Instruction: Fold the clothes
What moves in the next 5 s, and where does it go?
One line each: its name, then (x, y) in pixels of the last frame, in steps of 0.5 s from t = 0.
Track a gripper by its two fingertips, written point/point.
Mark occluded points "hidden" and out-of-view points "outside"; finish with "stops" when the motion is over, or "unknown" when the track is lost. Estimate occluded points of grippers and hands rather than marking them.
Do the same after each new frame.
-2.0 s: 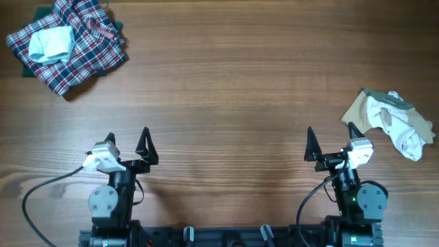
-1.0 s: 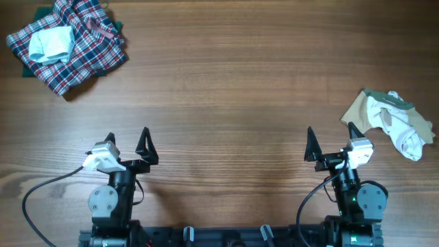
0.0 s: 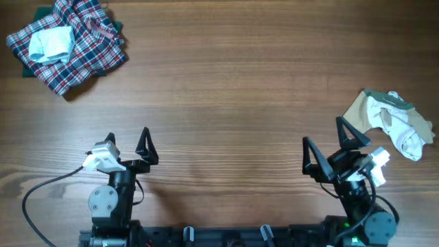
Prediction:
white baby onesie with tan sleeves: (391, 120) (391, 120) (391, 120) (391, 120) (390, 120) (387, 119) (372, 114) (307, 105) (264, 108) (257, 109) (256, 110)
robot's right gripper: (308, 137)/(337, 118) (340, 79)/(380, 84) (341, 87)/(372, 97) (349, 102)/(372, 113) (348, 108)/(368, 119) (358, 114)/(362, 117) (361, 106)/(361, 106) (281, 91)/(282, 91) (243, 101)/(255, 102) (298, 96)/(314, 102) (285, 105)/(298, 111)

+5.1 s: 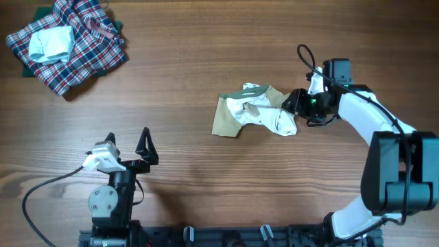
white baby onesie with tan sleeves: (256, 110) (256, 109) (260, 107) (264, 105) (266, 101) (267, 97) (273, 84) (278, 74) stops
robot's left gripper: (112, 134)/(144, 128) (112, 134)/(144, 128) (112, 134)/(144, 128) (112, 134)/(144, 128) (112, 134)/(144, 128) (112, 134)/(144, 128) (112, 134)/(144, 128) (112, 134)/(144, 128) (112, 134)/(144, 128) (112, 134)/(144, 128) (142, 134)/(161, 132)
robot's right gripper: (284, 106)/(297, 112) (290, 106)/(290, 106) (293, 85)/(294, 85) (297, 84)/(306, 89) (296, 86)/(305, 90) (299, 77)/(300, 77) (295, 47)/(295, 47) (309, 25)/(309, 25) (305, 26)/(305, 26) (309, 26)/(309, 26) (305, 28)/(305, 28)

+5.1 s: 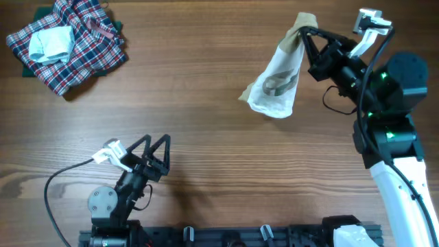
white baby onesie with tan sleeves: (279, 75) (256, 80) (263, 78) (267, 77) (265, 74) (263, 77) (259, 76) (243, 79) (231, 83) (229, 89) (241, 103)
robot's left gripper: (147, 135)/(165, 135) (170, 137)/(184, 140) (217, 115)/(231, 118) (224, 111)/(237, 112) (236, 110)/(247, 109) (236, 102)/(247, 102) (239, 100)/(242, 100) (221, 94)/(221, 93) (203, 93)/(204, 93) (198, 105)/(198, 105) (205, 105)/(205, 105)
robot's right gripper: (302, 30)/(302, 30) (283, 31)/(284, 31) (284, 29)/(285, 29) (284, 29)/(284, 29) (283, 27)/(283, 27) (278, 33)/(278, 33) (276, 34)/(276, 34) (263, 37)/(264, 37) (232, 39)/(232, 39) (273, 43)/(273, 43) (305, 52)/(305, 52)

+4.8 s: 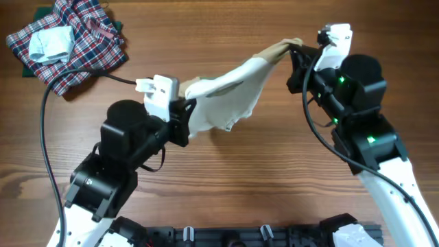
white baby onesie with tan sleeves: (230, 93) (257, 117) (247, 110) (244, 101) (244, 98) (244, 98) (246, 98) (246, 98) (246, 98) (227, 115) (209, 119)
robot's left gripper: (192, 99)/(193, 99) (218, 120)/(218, 120) (217, 102)/(219, 103) (177, 71)/(188, 71) (173, 82)/(190, 82) (223, 111)/(240, 115) (249, 124)/(249, 124) (242, 122)/(242, 122) (233, 135)/(233, 135) (189, 149)/(190, 149) (161, 146)/(165, 144)
robot's right gripper: (294, 47)/(294, 47) (318, 65)/(318, 65) (298, 59)/(299, 59) (272, 46)/(273, 46) (288, 58)/(303, 62) (289, 58)/(295, 58) (293, 55)/(295, 55) (293, 57)/(295, 58) (293, 59)/(294, 60) (293, 61)/(294, 61) (267, 73)/(267, 73)

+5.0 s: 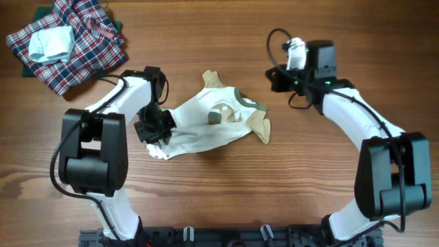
white baby onesie with tan sleeves: (209, 119) (209, 119) (209, 116) (211, 112) (219, 105) (231, 98) (236, 98) (240, 99) (240, 99) (243, 99) (247, 97)
robot's left gripper: (161, 146)/(165, 144) (161, 144)/(165, 142) (160, 143)/(166, 141) (158, 142)/(167, 139) (159, 128)/(176, 123) (160, 102)/(184, 97) (174, 97)/(201, 94) (216, 115)/(218, 115) (215, 123)/(217, 123) (207, 134)/(209, 134) (205, 135)/(205, 135)
robot's right gripper: (267, 73)/(267, 73) (234, 96)/(234, 96) (239, 106)/(239, 106) (255, 94)/(256, 94) (268, 92)/(268, 92) (280, 98)/(280, 98) (281, 85)/(296, 87) (274, 105)/(275, 105) (269, 96)/(269, 96) (272, 93)/(273, 93) (278, 91)/(279, 91)

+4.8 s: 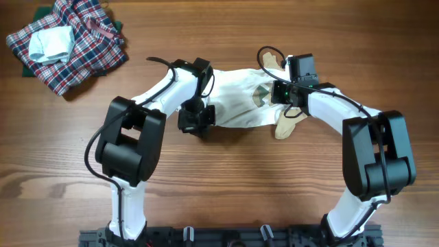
robot's left gripper: (204, 138)/(206, 137) (222, 107)/(222, 107) (227, 119)/(227, 119) (225, 124)/(225, 124) (213, 140)/(213, 140) (216, 120)/(217, 120) (223, 111)/(224, 111) (225, 108)/(226, 108) (225, 116)/(226, 116) (220, 120)/(221, 120) (203, 106)/(206, 106)
robot's right gripper: (278, 91)/(279, 91) (278, 91)/(279, 91) (278, 91)/(279, 91) (278, 92)/(278, 92) (278, 92)/(278, 92) (279, 64)/(286, 64) (271, 60)/(273, 60) (270, 66)/(271, 66) (275, 68)/(277, 68) (286, 66)/(289, 66) (294, 57)/(307, 59)

